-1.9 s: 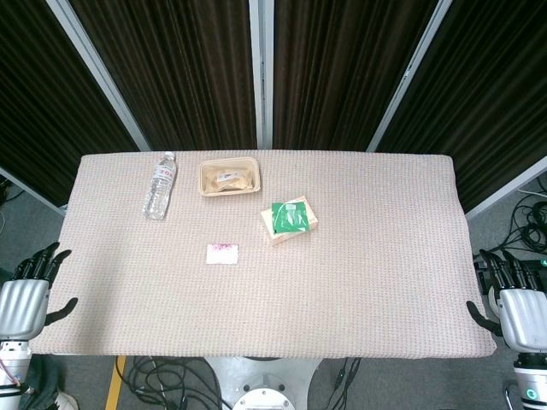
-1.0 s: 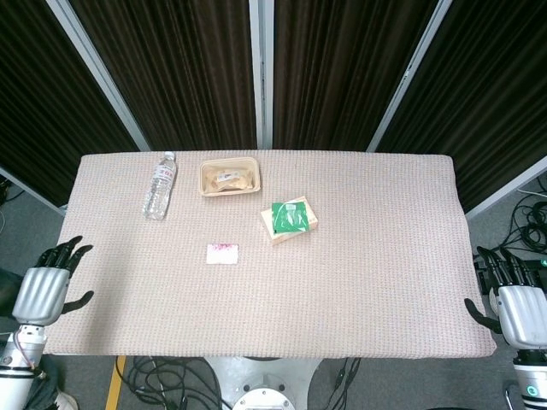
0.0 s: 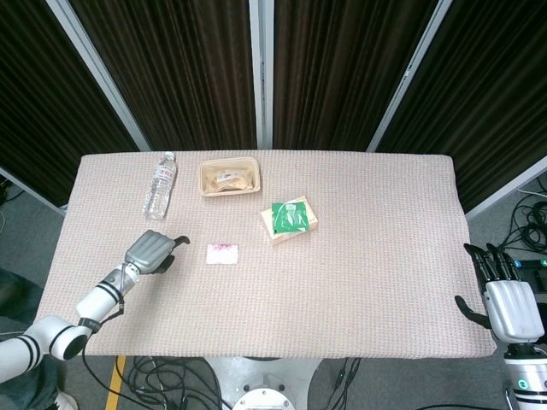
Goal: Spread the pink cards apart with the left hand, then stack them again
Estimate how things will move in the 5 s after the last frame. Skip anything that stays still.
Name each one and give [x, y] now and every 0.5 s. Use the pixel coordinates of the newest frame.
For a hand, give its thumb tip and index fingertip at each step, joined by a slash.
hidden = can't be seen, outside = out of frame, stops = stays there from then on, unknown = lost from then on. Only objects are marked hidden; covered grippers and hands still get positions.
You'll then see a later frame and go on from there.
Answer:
pink patterned card: [222, 254] [222, 254] [222, 254] [226, 268] [227, 278] stops
pink patterned card: hidden hidden hidden [225, 258] [225, 259] [225, 259] [219, 259] [213, 259] [210, 259] [197, 258] [188, 258]
left robot hand: [174, 257]/[189, 242] [198, 255]/[214, 240] [205, 260]/[220, 248] [209, 273]/[224, 261] [212, 279]/[227, 266] [218, 272]/[233, 257] [213, 271]/[227, 256] [196, 270]/[210, 256] [206, 272]/[220, 258] [196, 272]/[209, 258] [190, 265]/[203, 248]

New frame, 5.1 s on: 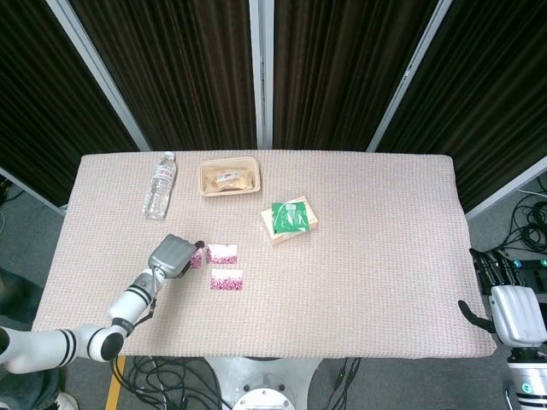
pink patterned card: [222, 254] [222, 254] [222, 254] [223, 254] [226, 254] [228, 264] [228, 274] [227, 278] stops
left robot hand: [190, 263]/[203, 246] [206, 267]/[216, 242] [213, 268]/[222, 241] [215, 267]/[224, 242] [217, 265]/[225, 242] [218, 275]/[226, 253] [219, 285]/[228, 263] [219, 290]/[228, 266] [218, 290]/[227, 266] [217, 290]/[228, 263] [201, 276]/[209, 245]

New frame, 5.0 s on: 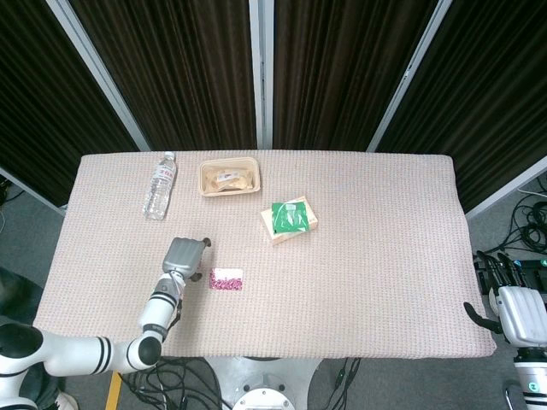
pink patterned card: hidden [186, 258] [186, 258] [189, 258] [196, 258] [214, 266] [224, 276] stops
left robot hand: [201, 276]/[209, 245] [181, 273]/[186, 244] [182, 270]/[186, 245] [184, 270]/[188, 245] [189, 270]/[194, 246] [207, 277]/[212, 254] [217, 287]/[223, 264] [223, 290]/[230, 267] stops

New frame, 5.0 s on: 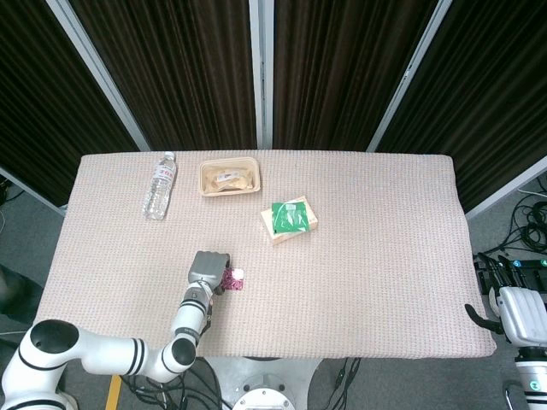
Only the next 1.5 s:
left robot hand: [223, 290]/[228, 266] [203, 271]/[213, 237] [137, 238]/[134, 201] [66, 259]/[56, 221]
right robot hand: [467, 305]/[479, 254] [470, 303]/[484, 251] [471, 298]/[490, 246] [463, 296]/[485, 243]

